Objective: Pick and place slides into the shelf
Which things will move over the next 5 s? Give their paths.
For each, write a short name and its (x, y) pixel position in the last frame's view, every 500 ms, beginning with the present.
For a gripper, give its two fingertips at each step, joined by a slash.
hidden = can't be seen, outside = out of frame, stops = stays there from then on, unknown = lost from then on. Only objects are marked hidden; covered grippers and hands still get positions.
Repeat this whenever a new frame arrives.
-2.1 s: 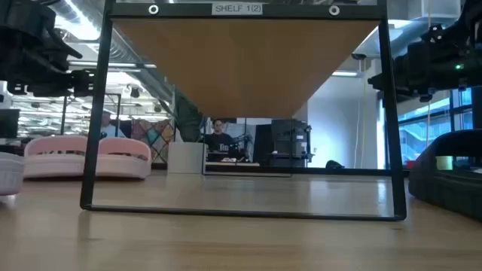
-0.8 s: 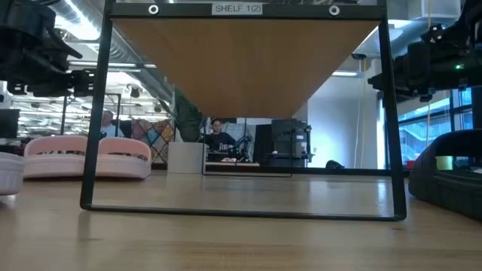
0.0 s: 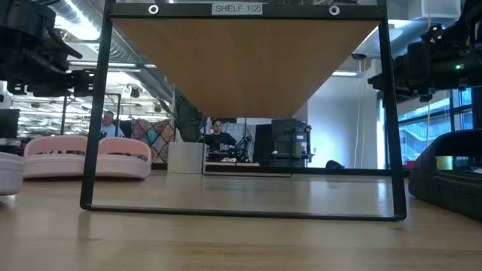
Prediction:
robot's left gripper: (72, 93)/(89, 93) (72, 93)/(89, 93) (72, 93)/(89, 93) (73, 93)/(89, 93) (72, 93)/(89, 93) (72, 93)/(89, 93) (72, 93)/(89, 93) (73, 93)/(89, 93) (73, 93)/(89, 93) (73, 93)/(89, 93) (82, 94)/(98, 94)
robot's right gripper: (365, 81)/(369, 85) (365, 80)/(369, 85) (365, 73)/(369, 80) (351, 25)/(352, 27) (391, 36)/(383, 43) outside outside outside outside outside outside

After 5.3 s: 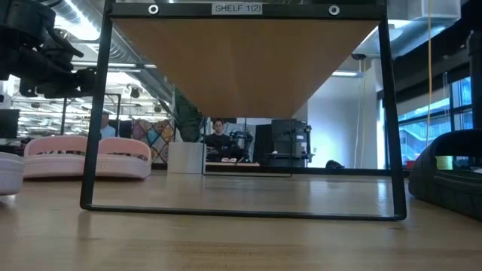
robot's right gripper: outside outside (269, 14)/(269, 14) (241, 46)/(241, 46) (237, 67)/(237, 67) (237, 71)/(237, 71) (237, 71)/(237, 71) (235, 62)/(235, 62) (237, 58)/(237, 58) (239, 67)/(239, 67) (237, 79)/(235, 77)

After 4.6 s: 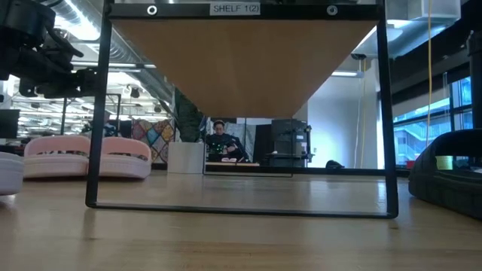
robot's right gripper: (238, 69)/(238, 68) (238, 79)/(235, 77) (239, 80)/(235, 77) (240, 82)/(233, 74) (258, 39)/(255, 33) (295, 35)/(288, 38) (316, 21)/(309, 29) outside/(331, 4) (438, 65)/(421, 70) (456, 118)/(442, 110) (478, 159)/(462, 144)

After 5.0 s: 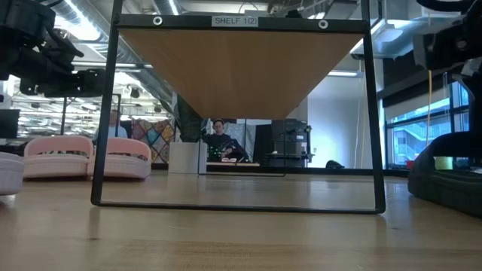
black slide sandal: (453, 174) (453, 170) (446, 131) (388, 33) (294, 7) (266, 9) hidden hidden hidden hidden hidden
robot's right gripper: (478, 159)/(462, 144) (471, 161)/(461, 152) (470, 112)/(470, 112) (372, 4)/(372, 4) outside (239, 7)/(239, 7) (218, 19)/(218, 19) (211, 50)/(211, 49) (207, 73)/(207, 73) (212, 67)/(212, 67) (214, 75)/(214, 75)

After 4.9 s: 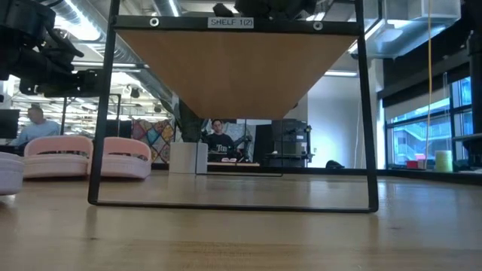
wooden shelf with black metal frame: (235, 90) (227, 90) stops
robot's right gripper: (215, 72)/(215, 72) (215, 77)/(212, 73) (213, 76)/(210, 72) (212, 75)/(209, 71) (212, 74)/(209, 71) (214, 76)/(206, 68) (218, 81)/(206, 69) (218, 81)/(207, 69) (225, 78)/(213, 68) (231, 76)/(219, 67) (242, 69)/(231, 62)

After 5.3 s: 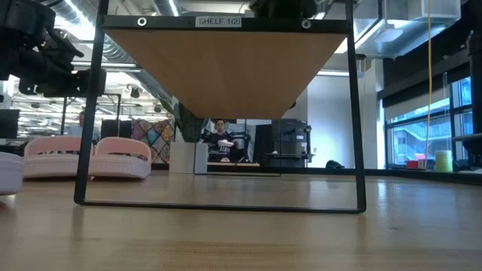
pink slide sandal: (120, 159) (120, 159) (120, 159) (120, 159) (120, 159) (120, 159) (120, 158) (120, 156) (121, 142) (126, 110) (134, 65)
robot's left gripper: (84, 94)/(99, 94) (107, 96)/(118, 94) (128, 90)/(132, 84) (131, 67)/(132, 63) (135, 105)/(133, 107) (126, 130)/(123, 137) (123, 140)/(120, 150) (123, 145)/(122, 148) (122, 145)/(122, 145) (114, 102)/(114, 102) (125, 59)/(125, 59)
robot's right gripper: (255, 44)/(248, 44) (269, 28)/(268, 34) (267, 19)/(270, 25) (283, 40)/(284, 45) (299, 31)/(299, 36) (301, 29)/(300, 34) (301, 29)/(300, 34) (301, 29)/(300, 34) (303, 31)/(301, 35) (303, 31)/(301, 35) (299, 27)/(297, 31)

